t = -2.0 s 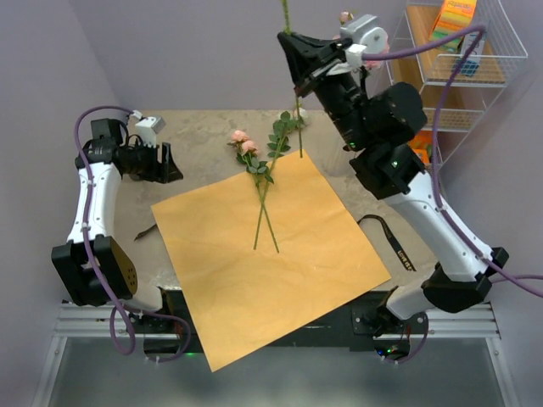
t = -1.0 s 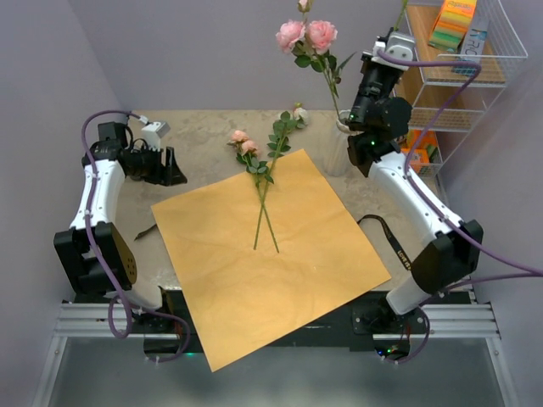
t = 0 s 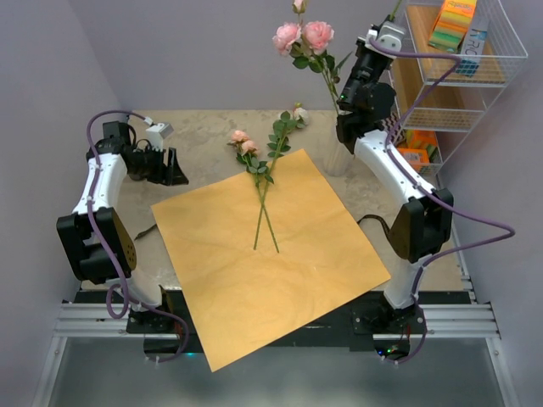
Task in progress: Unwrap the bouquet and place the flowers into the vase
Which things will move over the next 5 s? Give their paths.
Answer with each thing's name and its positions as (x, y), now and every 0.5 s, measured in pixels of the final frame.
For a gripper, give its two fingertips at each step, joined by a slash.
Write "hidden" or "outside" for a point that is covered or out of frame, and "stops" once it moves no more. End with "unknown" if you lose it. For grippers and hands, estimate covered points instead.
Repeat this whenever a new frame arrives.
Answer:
pink rose stem: (375, 58) (370, 58) (352, 50) (337, 44) stops
peach rose stem: (255, 170) (255, 170) (255, 170) (255, 170) (255, 170) (255, 170) (254, 171) (249, 125) (244, 63) (356, 43) (378, 44)
robot's right gripper: (392, 15)/(393, 15) (378, 40)/(379, 40) (362, 81)/(385, 87) (304, 145)/(327, 146) (255, 178)/(270, 175) (248, 174)/(262, 170) (251, 177)/(259, 174) (251, 174)/(252, 174) (246, 93)/(247, 92) (373, 10)/(374, 10) (382, 16)/(384, 16)

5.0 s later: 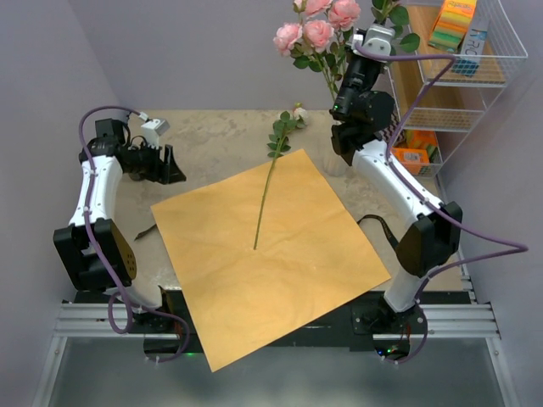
peach rose stem: (380, 44) (379, 50) (379, 55) (376, 70) (371, 89) stops
white rose stem: (278, 154) (278, 154) (278, 154) (278, 154) (278, 154) (278, 154) (278, 154) (277, 154) (272, 150) (257, 123) (266, 80)
robot's right gripper: (382, 16)/(383, 16) (387, 15)/(388, 15) (378, 32)/(379, 32) (344, 67)/(381, 76) (275, 122)/(313, 120) (250, 168)/(277, 163) (262, 155)/(285, 156) (269, 161)/(278, 162) (272, 162)/(274, 162) (252, 140)/(253, 140) (233, 117)/(235, 116)

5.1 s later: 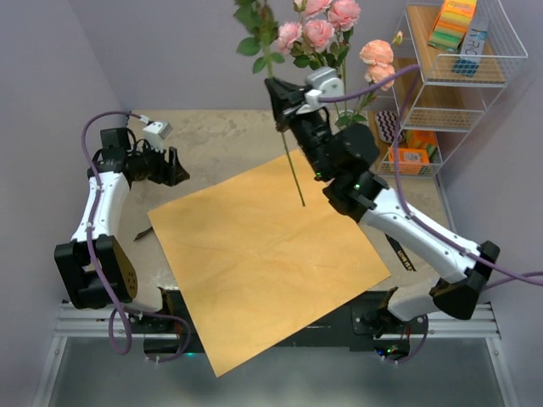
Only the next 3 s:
white rose stem: (268, 68) (357, 55) (366, 54) (371, 55) (370, 55) (370, 49) (372, 49)
robot's left gripper: (175, 170)/(189, 175) (180, 164)/(195, 170) (181, 169)/(196, 175) (184, 170)/(198, 177) (183, 162)/(197, 169) (182, 161)/(196, 168) (178, 160)/(193, 167)
robot's right gripper: (267, 79)/(269, 77) (363, 6)/(366, 6) (363, 0)/(366, 1) outside (387, 10)/(390, 11) (349, 49)/(366, 52) (325, 87)/(363, 91)

